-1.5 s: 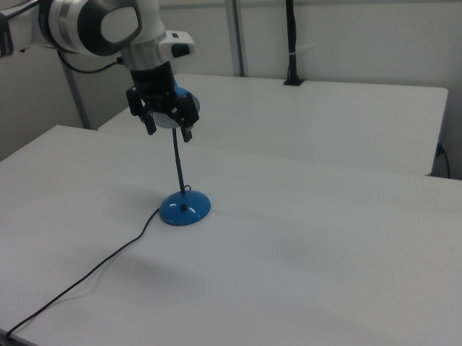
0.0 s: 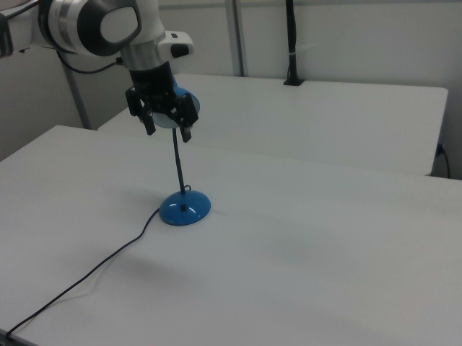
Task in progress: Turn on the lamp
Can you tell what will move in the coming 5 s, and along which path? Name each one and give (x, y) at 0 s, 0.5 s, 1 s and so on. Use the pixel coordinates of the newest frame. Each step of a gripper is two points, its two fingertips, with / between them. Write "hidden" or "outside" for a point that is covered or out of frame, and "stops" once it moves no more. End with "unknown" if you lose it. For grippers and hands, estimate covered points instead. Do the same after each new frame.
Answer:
gripper: (187, 140)/(155, 134) (187, 140)/(155, 134) (186, 150)/(149, 149) (190, 188)/(174, 188) (185, 196)/(185, 196) (188, 201)/(188, 201) (186, 205)/(186, 205) (186, 204)/(186, 204) (177, 212)/(176, 212) (161, 209)/(161, 209) (159, 181)/(158, 181)

